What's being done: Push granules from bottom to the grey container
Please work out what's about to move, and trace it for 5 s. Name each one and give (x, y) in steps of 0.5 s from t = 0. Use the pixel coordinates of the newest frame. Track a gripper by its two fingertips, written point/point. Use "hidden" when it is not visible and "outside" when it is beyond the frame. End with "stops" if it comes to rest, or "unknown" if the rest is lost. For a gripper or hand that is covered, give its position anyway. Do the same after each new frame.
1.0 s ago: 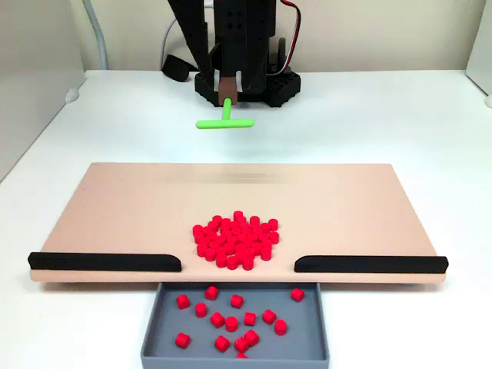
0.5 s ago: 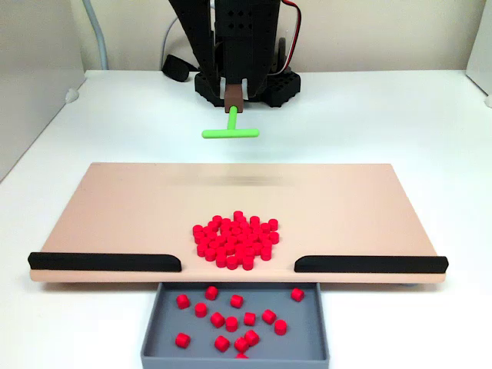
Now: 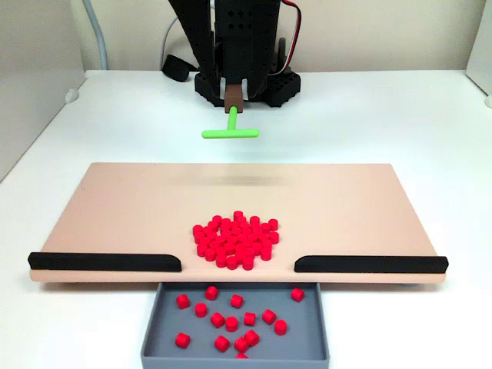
green T-shaped pusher with brown handle: (232, 113) (230, 114) (236, 116) (229, 115) (228, 118) (231, 143) (240, 175) (241, 187) (240, 195) (239, 204) (235, 181)
pile of red granules: (236, 240) (236, 240) (236, 240) (236, 240) (236, 240) (236, 240) (236, 240) (236, 241) (235, 244) (235, 250) (234, 252)
black robot gripper: (221, 97)/(247, 98) (219, 98)/(245, 98) (223, 100)/(250, 100) (217, 99)/(244, 100) (215, 102)/(242, 103) (219, 125)/(245, 125) (227, 156)/(253, 156) (228, 168)/(254, 168) (227, 177)/(254, 177) (226, 186)/(253, 186) (222, 162)/(250, 163)

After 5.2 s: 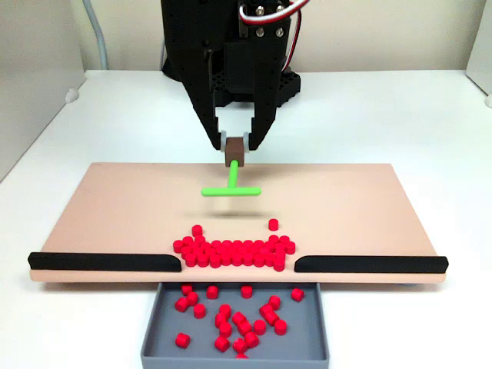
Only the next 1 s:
green T-shaped pusher with brown handle: (233, 168) (235, 104) (235, 100)
black robot gripper: (221, 149)/(249, 150) (223, 90)/(251, 90) (223, 86)/(251, 87)

